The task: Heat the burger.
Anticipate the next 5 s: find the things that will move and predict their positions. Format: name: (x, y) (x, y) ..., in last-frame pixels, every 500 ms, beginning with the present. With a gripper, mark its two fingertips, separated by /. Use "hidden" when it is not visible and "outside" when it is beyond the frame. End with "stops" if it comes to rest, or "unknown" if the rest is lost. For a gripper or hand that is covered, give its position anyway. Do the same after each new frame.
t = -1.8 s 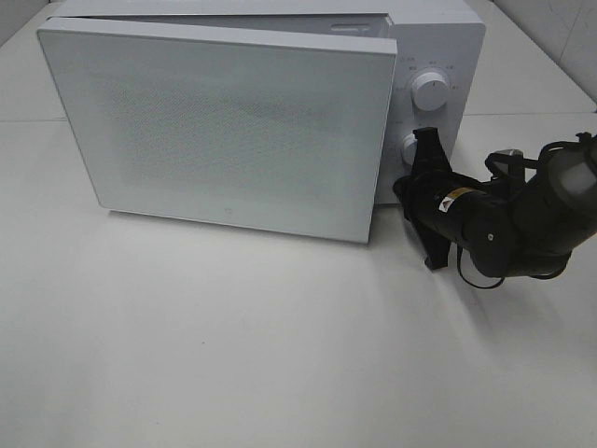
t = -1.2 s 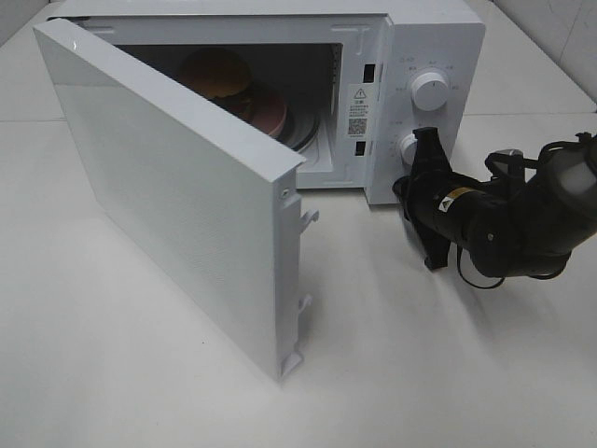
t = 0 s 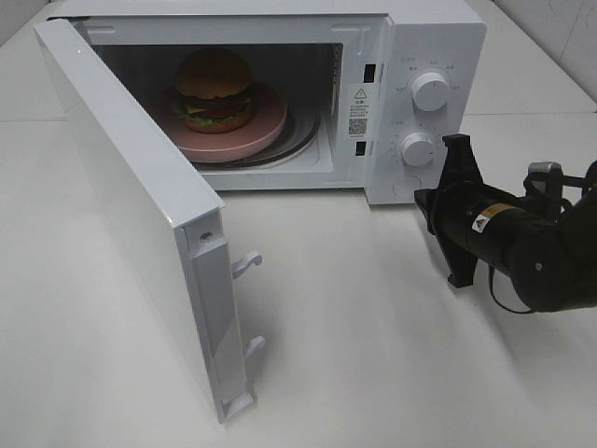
right gripper: (419, 201)/(420, 192) (428, 230)/(430, 219) (436, 259)/(439, 246) (445, 283)/(449, 268) (453, 254)/(457, 235) (465, 289)/(470, 263) (449, 320)/(453, 273) (395, 265)/(398, 203) (326, 229)/(327, 166) (289, 201)/(285, 135) (274, 187)/(271, 123)

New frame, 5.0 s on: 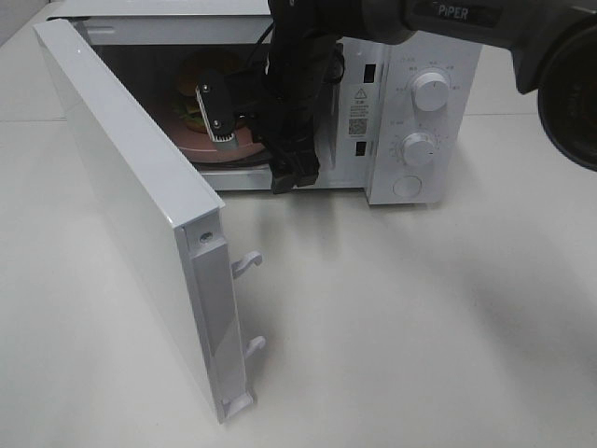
pink plate: (218, 123) (218, 123) (218, 123) (218, 123) (218, 123) (218, 123) (218, 123) (218, 123) (218, 123) (223, 127) (231, 134)
burger: (214, 91) (214, 91) (214, 91) (214, 91) (214, 91) (214, 91) (214, 91) (214, 91) (214, 91) (218, 94) (228, 101)
right gripper: (274, 187)/(271, 123) (261, 175)/(258, 114) (250, 165)/(249, 110) (237, 156)/(237, 107) (232, 159)/(232, 112) (224, 167)/(225, 121) (220, 172)/(222, 131) (218, 172)/(219, 147) (216, 168)/(217, 155) (219, 168)/(220, 157) (232, 175)/(233, 163)

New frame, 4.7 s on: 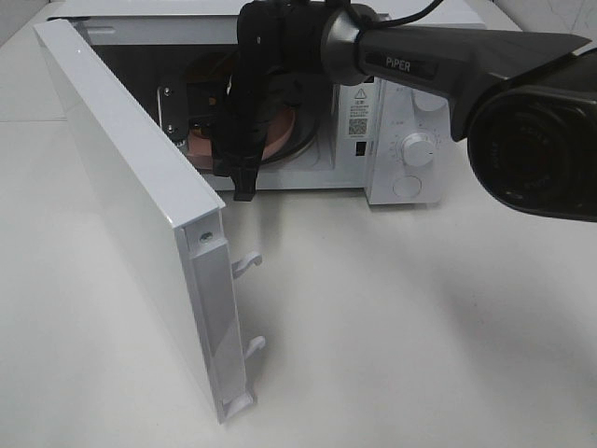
pink plate: (226, 129) (234, 137) (243, 146) (252, 154) (273, 159) (313, 140) (392, 145) (480, 159) (564, 179) hidden hidden
burger: (221, 96) (232, 103) (243, 111) (254, 117) (275, 118) (318, 90) (400, 91) (492, 101) (586, 138) hidden hidden
right gripper: (221, 169)/(222, 158) (239, 179)/(241, 166) (258, 188)/(259, 174) (277, 198)/(279, 182) (318, 204)/(320, 188) (379, 192)/(381, 175) (466, 206)/(469, 186) (560, 227)/(562, 205) outside outside (580, 295)/(595, 275)

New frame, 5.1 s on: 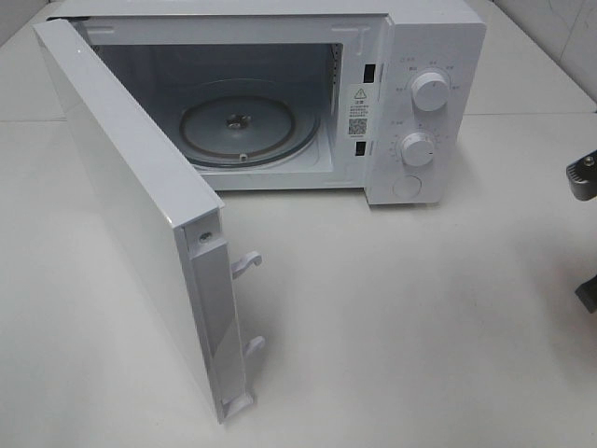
right gripper: (580, 295)/(595, 275) (572, 295)/(585, 270) (563, 294)/(575, 265) (558, 294)/(569, 261) outside outside outside outside outside outside outside

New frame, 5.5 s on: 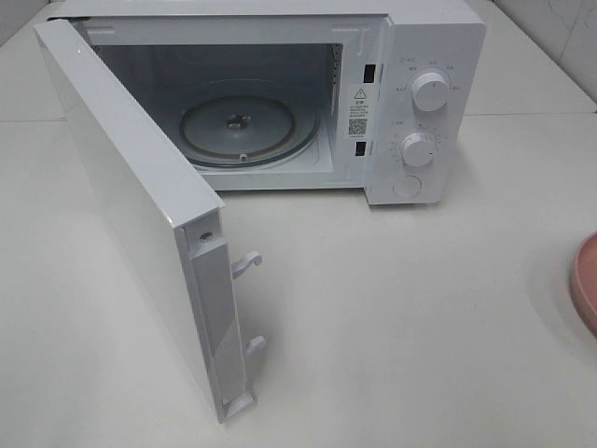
white microwave door: (151, 207) (151, 207) (151, 207) (151, 207) (151, 207) (151, 207) (151, 207) (193, 177) (224, 131) (223, 123) (222, 120)
left gripper: outside outside outside outside outside (41, 164)/(45, 175) (74, 169)/(77, 179) (110, 159)/(114, 169) (114, 153)/(118, 163) (121, 146)/(125, 157) (155, 122)/(159, 132)

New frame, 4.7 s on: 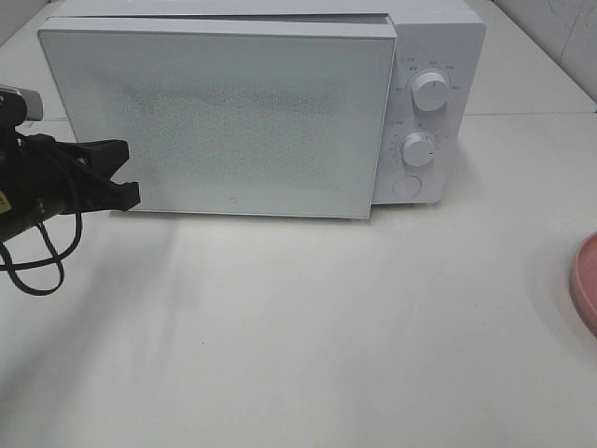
left gripper: (124, 144)/(128, 154) (175, 107)/(179, 117) (208, 118)/(212, 127) (255, 109)/(258, 119) (254, 88)/(257, 99) (237, 87)/(238, 100) (241, 126)/(239, 145) (215, 199)/(208, 222) (148, 211)/(140, 235) outside outside

